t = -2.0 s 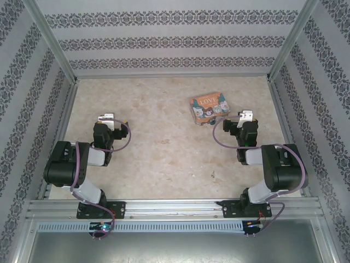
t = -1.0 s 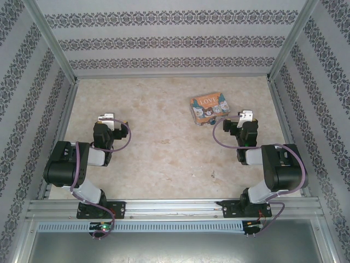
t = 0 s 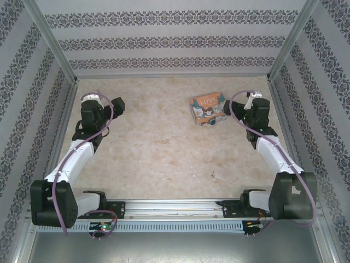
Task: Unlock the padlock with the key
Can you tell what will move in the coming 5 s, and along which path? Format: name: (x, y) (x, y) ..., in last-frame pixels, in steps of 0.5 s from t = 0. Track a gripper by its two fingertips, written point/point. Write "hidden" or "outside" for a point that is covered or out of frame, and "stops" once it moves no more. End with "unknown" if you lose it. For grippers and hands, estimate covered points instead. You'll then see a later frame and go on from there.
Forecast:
orange LOVE tin box: (210, 108) (210, 108) (210, 108) (204, 112) (195, 117) (183, 121) (179, 123) stops
small blue padlock: (213, 122) (213, 122) (213, 122) (206, 126) (194, 131) (180, 135) (174, 136) stops
robot's left gripper: (102, 107)/(119, 100) (149, 115)/(164, 111) (173, 118)/(187, 113) (178, 116)/(191, 111) (176, 117)/(189, 112) (166, 116)/(179, 109) (157, 116)/(170, 110) (140, 118)/(154, 112) (133, 133)/(147, 127) stops
robot's right gripper: (229, 102)/(247, 107) (230, 99)/(242, 108) (220, 96)/(231, 105) (211, 100)/(221, 107) (201, 111)/(211, 117) (188, 121)/(199, 125) (189, 119)/(203, 123) (207, 132)/(222, 137) (212, 168)/(223, 171) (210, 175)/(219, 177) (211, 176)/(217, 177)

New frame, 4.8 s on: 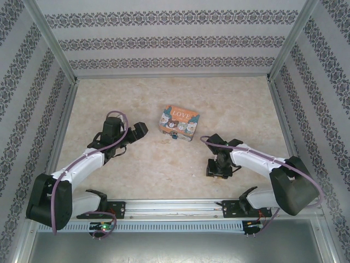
small metal key: hidden hidden hidden hidden hidden hidden (186, 126) (184, 124) (183, 121) (179, 119) (178, 119)
robot's left gripper: (132, 136)/(145, 128) (132, 135)/(145, 128) (132, 135)/(145, 128) (131, 131)/(144, 124) (140, 121)/(150, 115) (159, 115)/(166, 112) (173, 121)/(179, 119) (181, 122)/(185, 120) (183, 120)/(183, 120) (179, 115)/(179, 115) (177, 114)/(177, 114)
robot's right gripper: (210, 176)/(217, 177) (212, 176)/(216, 176) (214, 175)/(214, 176) (212, 170)/(212, 170) (203, 148)/(203, 148) (193, 135)/(193, 135) (186, 128)/(186, 128) (185, 126)/(185, 126) (186, 126)/(187, 126) (195, 119)/(201, 115) (186, 120)/(189, 117)

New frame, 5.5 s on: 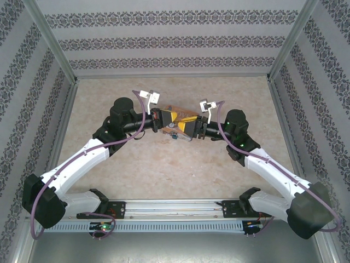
robot's left gripper: (176, 114)/(176, 114) (176, 115)/(176, 115) (174, 113)/(174, 113) (174, 112)/(174, 112) (173, 113)/(173, 113) (170, 114)/(171, 114) (150, 112)/(159, 115) (140, 127)/(154, 127) (149, 138)/(160, 138) (159, 139)/(169, 139) (166, 134)/(174, 135)
robot's right gripper: (179, 124)/(181, 122) (176, 123)/(178, 121) (176, 124)/(177, 122) (174, 125)/(176, 123) (174, 123)/(174, 123) (175, 125)/(175, 125) (181, 131)/(181, 131) (186, 131)/(186, 131) (183, 126)/(183, 126) stops

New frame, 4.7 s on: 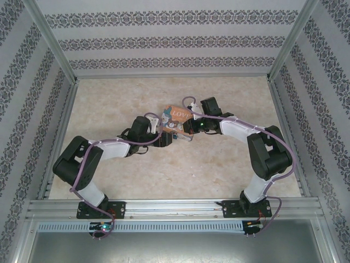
robot's left gripper: (163, 137)/(172, 138) (167, 136)/(175, 136) (168, 136)/(176, 137) (170, 137)/(177, 138) (172, 136)/(177, 137) (173, 135)/(177, 135) (173, 134)/(176, 134) (175, 134)/(178, 133) stops
robot's right gripper: (183, 128)/(183, 128) (183, 128)/(183, 128) (180, 129)/(180, 129) (179, 129)/(179, 129) (179, 129)/(179, 129) (179, 128)/(179, 128) (178, 128)/(178, 128) (184, 126)/(184, 126) (189, 147)/(189, 147) (188, 150)/(188, 150) (186, 147)/(186, 147)

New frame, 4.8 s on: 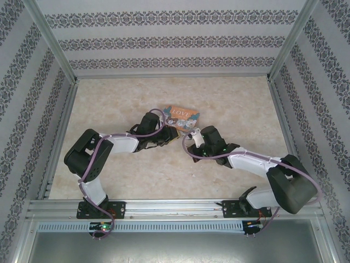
small metal key: (185, 144) (183, 141) (180, 139) (180, 138) (179, 138) (179, 137) (178, 136) (178, 135) (176, 133) (176, 133) (177, 137)
robot's right gripper: (188, 149)/(188, 149) (185, 144)/(185, 144) (184, 143)/(184, 143) (183, 142)/(183, 142) (184, 141)/(184, 141) (183, 140)/(183, 140) (182, 140)/(182, 140) (181, 138)/(181, 138) (179, 136)/(179, 136) (178, 136)/(178, 136) (180, 140)/(180, 140)

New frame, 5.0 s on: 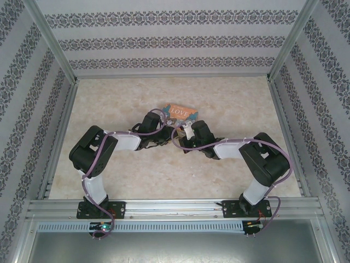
robot's left gripper: (175, 137)/(178, 135) (175, 139)/(179, 135) (167, 133)/(172, 128) (153, 131)/(159, 127) (150, 140)/(155, 135) (151, 138)/(154, 133) (152, 139)/(155, 133) (160, 139)/(163, 134) (164, 138)/(167, 134) (169, 139)/(171, 134) (173, 138)/(174, 134)

